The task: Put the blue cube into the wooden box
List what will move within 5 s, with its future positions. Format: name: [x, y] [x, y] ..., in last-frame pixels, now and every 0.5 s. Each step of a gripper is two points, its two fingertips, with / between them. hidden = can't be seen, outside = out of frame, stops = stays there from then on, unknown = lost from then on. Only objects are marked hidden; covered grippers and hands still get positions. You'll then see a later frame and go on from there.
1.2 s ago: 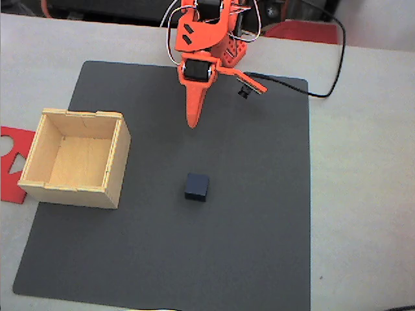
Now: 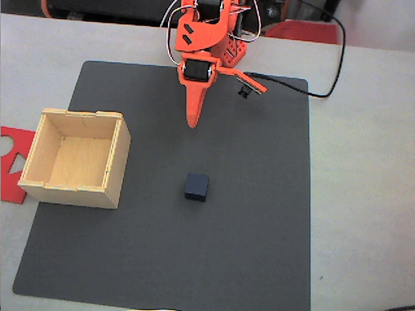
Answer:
dark blue cube: [196, 187] [196, 187] [196, 187] [196, 187] [196, 187] [196, 187] [196, 187] [196, 187] [197, 187] [198, 187] [121, 136]
gripper: [192, 128]/[192, 128] [192, 128]/[192, 128] [192, 129]/[190, 130] [182, 126]/[176, 130] [197, 157]/[193, 188] [190, 150]/[185, 185] [187, 163]/[184, 198] [187, 175]/[185, 207] [195, 181]/[195, 212] [198, 183]/[198, 197] [119, 151]/[111, 164]

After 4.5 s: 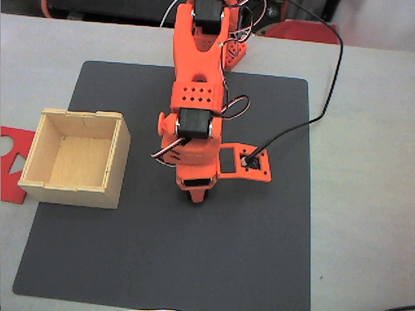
dark blue cube: [198, 187] [121, 136] [43, 86] [51, 130] [67, 165] [59, 176] stops
gripper: [198, 183]/[198, 197] [119, 151]/[111, 164] [48, 89]/[32, 96] [54, 131]/[42, 140] [70, 147]/[54, 164] [67, 143]/[64, 145] [118, 10]/[118, 10] outside [198, 13]/[198, 13] [194, 86]/[194, 86] [180, 105]/[180, 105]

